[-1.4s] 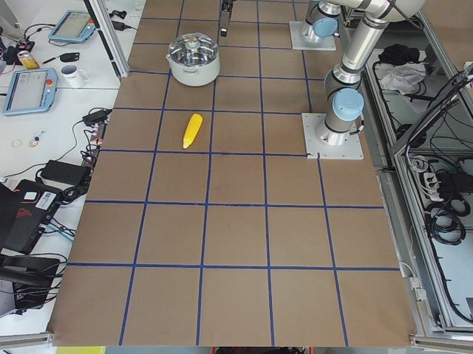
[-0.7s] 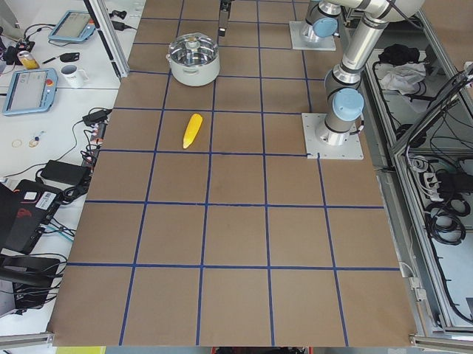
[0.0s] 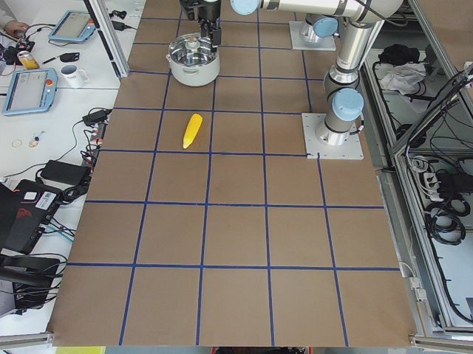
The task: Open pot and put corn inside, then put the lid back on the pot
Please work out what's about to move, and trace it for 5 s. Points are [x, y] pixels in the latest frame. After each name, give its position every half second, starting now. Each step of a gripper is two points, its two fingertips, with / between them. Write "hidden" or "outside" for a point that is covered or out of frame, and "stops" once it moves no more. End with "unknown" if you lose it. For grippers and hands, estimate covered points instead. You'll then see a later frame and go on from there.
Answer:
yellow corn cob: [193, 131] [193, 131] [193, 131] [193, 131] [193, 131] [193, 131] [193, 131] [193, 131] [193, 131] [193, 131] [193, 111]
robot's left gripper: [213, 52]/[204, 38] [212, 54]/[193, 44] [208, 69]/[186, 63] [206, 84]/[182, 82] [198, 95]/[176, 94] [188, 113]/[167, 111] [199, 123]/[180, 123] [202, 126]/[184, 127] [201, 128]/[187, 128] [198, 128]/[191, 129] [203, 117]/[196, 118]
robot's right gripper: outside [201, 8]/outside [189, 36]/[194, 26] [187, 44]/[191, 34] [188, 46]/[192, 37] [188, 47]/[191, 39] [188, 45]/[190, 39] [190, 27]/[192, 22] outside outside outside

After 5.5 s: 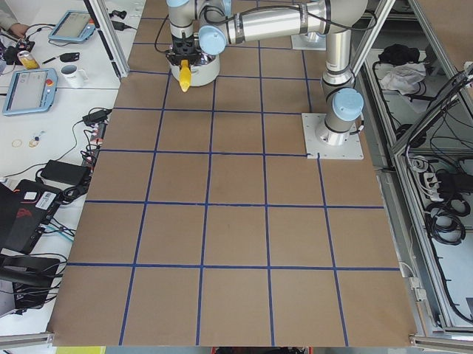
yellow corn cob: [185, 75] [184, 45] [186, 43] [189, 50] [190, 53] [190, 56] stops
robot's left gripper: [189, 72]/[182, 72] [185, 38]/[177, 38] [190, 42]/[183, 43] [192, 46]/[186, 47] [192, 46]/[186, 47] [195, 45]/[184, 47] [201, 26]/[182, 26] [208, 17]/[187, 16] [217, 34]/[194, 30] [230, 46]/[209, 38] [226, 51]/[213, 38]
robot's right gripper: outside outside outside outside outside outside outside outside outside [191, 23]/[191, 17] [189, 37]/[190, 31]

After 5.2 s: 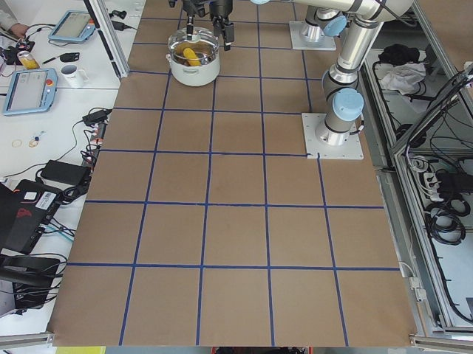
robot's left gripper: [227, 51]/[217, 38] [224, 49]/[223, 35] [221, 48]/[222, 33] [216, 49]/[217, 34] stops
robot's right gripper: [189, 40]/[190, 34] [191, 43]/[192, 37] [191, 44]/[192, 39] [191, 45]/[191, 39] [191, 45]/[191, 39] [190, 45]/[190, 39] [190, 46]/[190, 40] [190, 47]/[191, 41] [190, 46]/[191, 38] [200, 24]/[201, 13] outside

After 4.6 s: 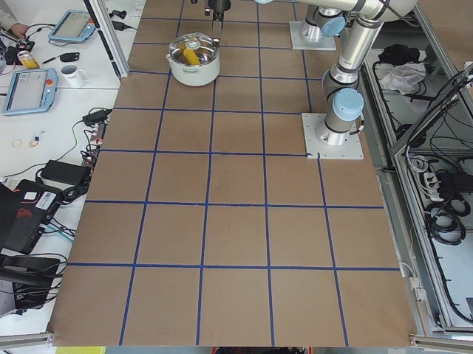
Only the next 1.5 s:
robot's right gripper: [206, 17]/[207, 6] outside outside outside

